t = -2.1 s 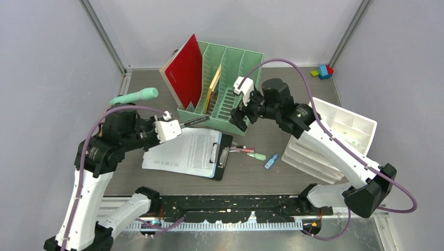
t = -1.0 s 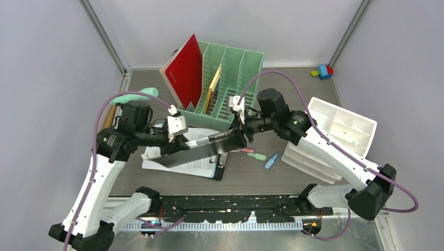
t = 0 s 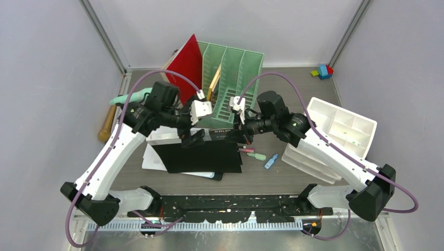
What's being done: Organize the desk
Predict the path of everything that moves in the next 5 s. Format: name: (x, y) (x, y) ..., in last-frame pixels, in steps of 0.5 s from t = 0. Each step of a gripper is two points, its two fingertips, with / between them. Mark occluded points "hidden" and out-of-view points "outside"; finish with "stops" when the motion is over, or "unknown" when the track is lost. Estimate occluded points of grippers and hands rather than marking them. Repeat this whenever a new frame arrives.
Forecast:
black clip file folder: (197, 151) (197, 151) (198, 150) (198, 143) (198, 130) (199, 111) (209, 91) (217, 74) (220, 64) (222, 55) (221, 51)
robot's left gripper: (202, 120)/(205, 142) (205, 130)/(206, 144) (204, 139)/(204, 142) (203, 139)/(203, 141) (200, 126)/(201, 129) (198, 103)/(200, 106) (202, 74)/(205, 76) (217, 68)/(219, 70) (214, 59)/(217, 60) (211, 48)/(214, 49) (209, 45)/(212, 46)
robot's right gripper: (226, 139)/(226, 138) (226, 139)/(226, 138) (227, 138)/(227, 137) (229, 136)/(236, 118) (250, 109)/(267, 94) (275, 78)/(298, 76) (279, 82)/(301, 82) (282, 82)/(304, 83) (281, 85)/(303, 85) stops

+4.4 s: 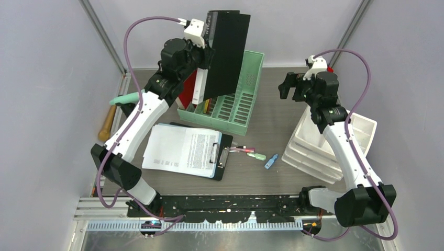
black clip file folder: (222, 55) (221, 51) (220, 47) (224, 52) (229, 56) (230, 54) (232, 52) (233, 64) (231, 73) (230, 74) (228, 76)
robot's left gripper: (211, 48)/(214, 49) (211, 48)/(214, 49) (212, 41)/(215, 42) (220, 47)/(222, 48) (221, 50)/(224, 51) (228, 47)/(231, 48) (227, 51)/(229, 52) (227, 66)/(230, 67) (227, 73)/(229, 74) (227, 74)/(229, 75) (223, 76)/(226, 78)
robot's right gripper: (280, 86)/(301, 86) (280, 87)/(301, 86) (279, 87)/(300, 86) (278, 90)/(298, 88) (273, 96)/(291, 95) (271, 97)/(289, 96) (271, 97)/(288, 96) (269, 97)/(287, 96) (267, 98)/(284, 98) (263, 71)/(280, 68) (241, 53)/(257, 56)

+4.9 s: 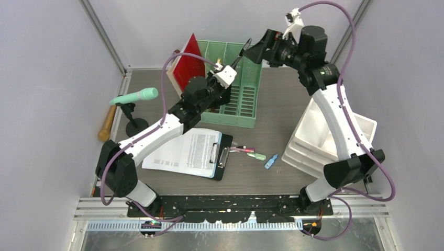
black clip file folder: (229, 76) (218, 77) (207, 78) (212, 86) (218, 94) (225, 102) (225, 102) (219, 91) (215, 68) (220, 51) (220, 45)
robot's left gripper: (224, 75)/(226, 77) (223, 80)/(225, 82) (204, 73)/(207, 75) (201, 80)/(202, 81) (204, 82)/(205, 83) (199, 89)/(203, 94) (201, 101)/(202, 102) (199, 89)/(200, 90) (185, 63)/(187, 63) (197, 45)/(199, 45) (209, 48)/(211, 49)
robot's right gripper: (245, 53)/(260, 54) (242, 54)/(259, 55) (258, 63)/(276, 60) (247, 92)/(256, 89) (238, 95)/(240, 92) (243, 102)/(243, 102) (244, 107)/(244, 106) (249, 95)/(258, 89) (260, 89)/(272, 85) (263, 87)/(277, 84) (264, 88)/(278, 84)

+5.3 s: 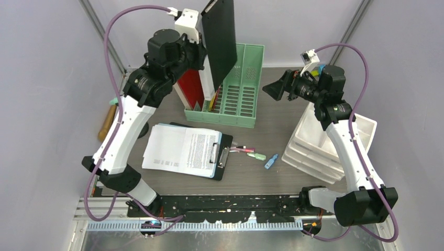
black clip file folder: (219, 47) (218, 44) (226, 49) (231, 55) (232, 68) (232, 69) (232, 76) (230, 75) stops
robot's left gripper: (204, 49)/(206, 49) (205, 45)/(207, 46) (216, 50)/(219, 50) (222, 56)/(224, 57) (226, 73)/(228, 73) (225, 72)/(227, 73) (219, 89)/(233, 94) (207, 89)/(226, 103) (185, 103)/(199, 123) (159, 132)/(171, 151) (141, 152)/(156, 168)
robot's right gripper: (265, 87)/(278, 84) (265, 87)/(279, 84) (266, 87)/(279, 84) (266, 88)/(279, 86) (266, 88)/(279, 86) (265, 89)/(278, 87) (265, 91)/(278, 88) (266, 90)/(280, 87) (246, 104)/(262, 96) (232, 137)/(242, 122) (216, 145)/(227, 133)

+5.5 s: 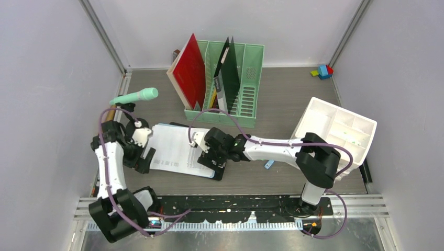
robot's left gripper: (131, 163)/(149, 171) (136, 162)/(151, 163) (137, 157)/(150, 157) (144, 157)/(152, 158) (143, 155)/(147, 155) (139, 156)/(149, 157) (146, 159)/(153, 160) (148, 159)/(151, 160) (149, 158)/(149, 158) stops
robot's right gripper: (211, 165)/(218, 148) (211, 166)/(216, 149) (210, 171)/(214, 153) (210, 173)/(213, 155) (210, 173)/(213, 155) (210, 173)/(213, 155) (211, 173)/(214, 156) (211, 173)/(213, 156) (213, 171)/(215, 153) (214, 144)/(222, 125) (224, 139)/(234, 123)

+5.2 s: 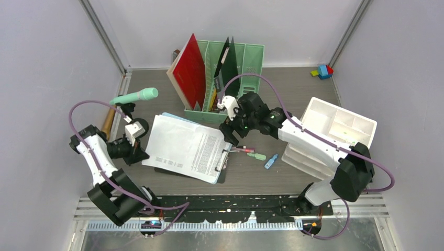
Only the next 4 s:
blue clipboard with printed papers: (188, 148) (192, 149) (194, 146) (196, 140) (198, 134) (199, 135) (198, 146) (196, 150) (194, 152)
blank white paper sheet: hidden hidden hidden hidden (179, 150) (178, 158) (173, 168) (172, 171) (171, 174)
robot's left gripper: (149, 155)/(149, 155) (151, 153)/(152, 154) (152, 153)/(152, 153) (137, 134)/(144, 146) (138, 118)/(149, 137) (149, 126)/(160, 146) (152, 149)/(161, 167) (144, 159)/(155, 172) (141, 162)/(153, 174)
robot's right gripper: (225, 140)/(235, 124) (227, 144)/(234, 128) (230, 150)/(231, 145) (230, 147)/(230, 147) (230, 138)/(230, 138) (230, 144)/(230, 143) (226, 151)/(226, 151) (224, 151)/(224, 151) (223, 153)/(223, 152)

